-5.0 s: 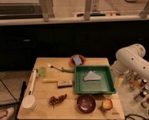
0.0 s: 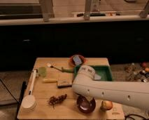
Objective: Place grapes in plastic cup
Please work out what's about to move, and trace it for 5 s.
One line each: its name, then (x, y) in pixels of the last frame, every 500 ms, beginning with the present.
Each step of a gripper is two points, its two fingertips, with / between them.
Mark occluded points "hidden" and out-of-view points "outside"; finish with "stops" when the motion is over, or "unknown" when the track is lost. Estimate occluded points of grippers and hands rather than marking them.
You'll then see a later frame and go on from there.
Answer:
robot's right gripper: (90, 101)/(80, 87) (89, 101)/(78, 87) (84, 96)/(80, 91) (85, 97)/(78, 89) (87, 101)/(74, 85) (85, 99)/(75, 86) (84, 98)/(73, 85) (84, 99)/(71, 84) (83, 99)/(69, 84) (83, 98)/(69, 84) (82, 98)/(67, 84)

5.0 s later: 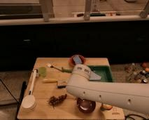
robot's right gripper: (82, 98)/(67, 84) (81, 98)/(66, 84) (80, 98)/(65, 85) (79, 97)/(64, 85) (78, 97)/(62, 85) (77, 97)/(60, 86) (75, 97)/(58, 86) (74, 97)/(56, 87) (72, 97)/(54, 88) (71, 97)/(52, 89) (68, 96)/(49, 90)

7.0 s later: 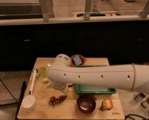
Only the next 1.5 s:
robot's right gripper: (66, 96)/(48, 90) (66, 101)/(49, 93) (64, 106)/(50, 95) (65, 109)/(53, 97)

